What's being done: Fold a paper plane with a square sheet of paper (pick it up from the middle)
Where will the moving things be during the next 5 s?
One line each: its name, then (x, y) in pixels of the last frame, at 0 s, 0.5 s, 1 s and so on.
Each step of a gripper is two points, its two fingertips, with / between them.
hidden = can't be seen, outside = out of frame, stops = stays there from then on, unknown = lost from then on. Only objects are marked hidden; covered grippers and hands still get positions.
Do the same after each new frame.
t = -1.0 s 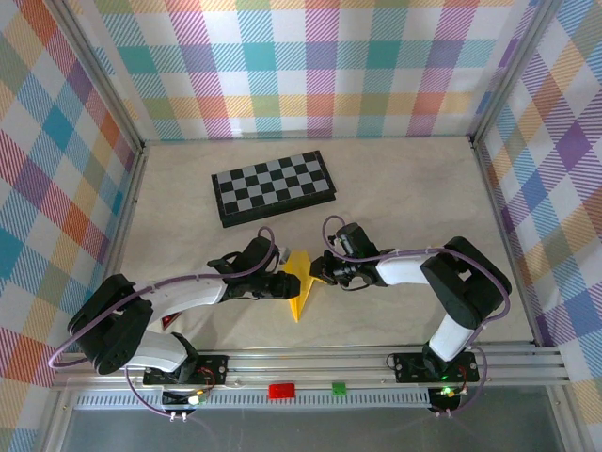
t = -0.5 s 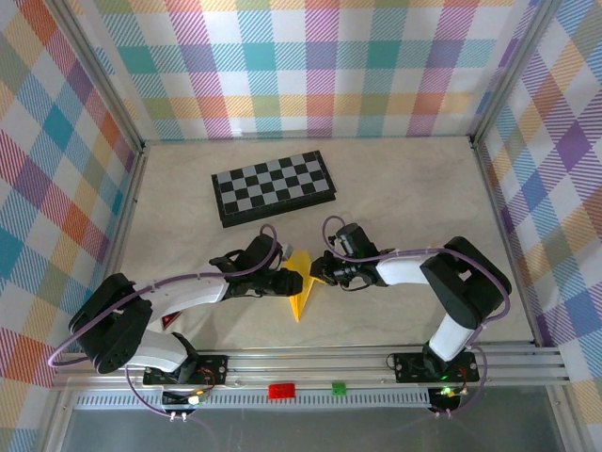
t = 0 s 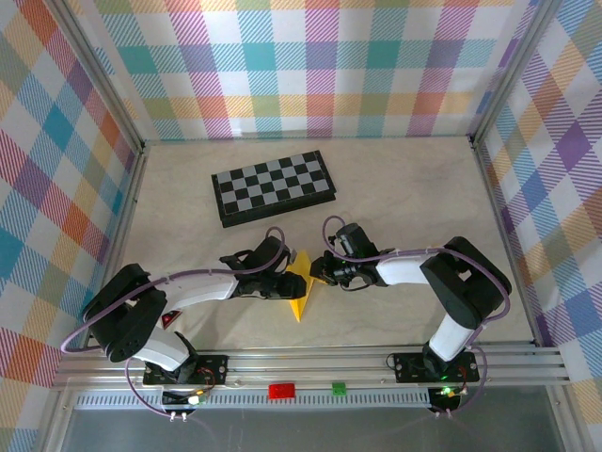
yellow folded paper plane: (300, 278) (300, 277) (297, 276) (294, 270) (291, 269) (291, 269) (292, 269) (293, 269) (291, 269) (288, 268) (285, 267)
robot's left gripper: (292, 291)/(303, 291) (294, 291)/(303, 292) (295, 291)/(296, 292) (289, 280)/(290, 280) (284, 280)/(285, 280) (281, 279)/(287, 281) (279, 278)/(290, 281) (279, 278)/(291, 281) (279, 277)/(292, 279) (276, 279)/(291, 280) (266, 271)/(284, 270)
robot's right gripper: (310, 274)/(312, 276) (309, 274)/(313, 276) (311, 273)/(316, 275) (327, 272)/(336, 275) (334, 272)/(344, 276) (334, 274)/(344, 278) (334, 275)/(344, 279) (334, 275)/(344, 279) (334, 275)/(344, 279) (334, 273)/(345, 277) (343, 266)/(356, 271)

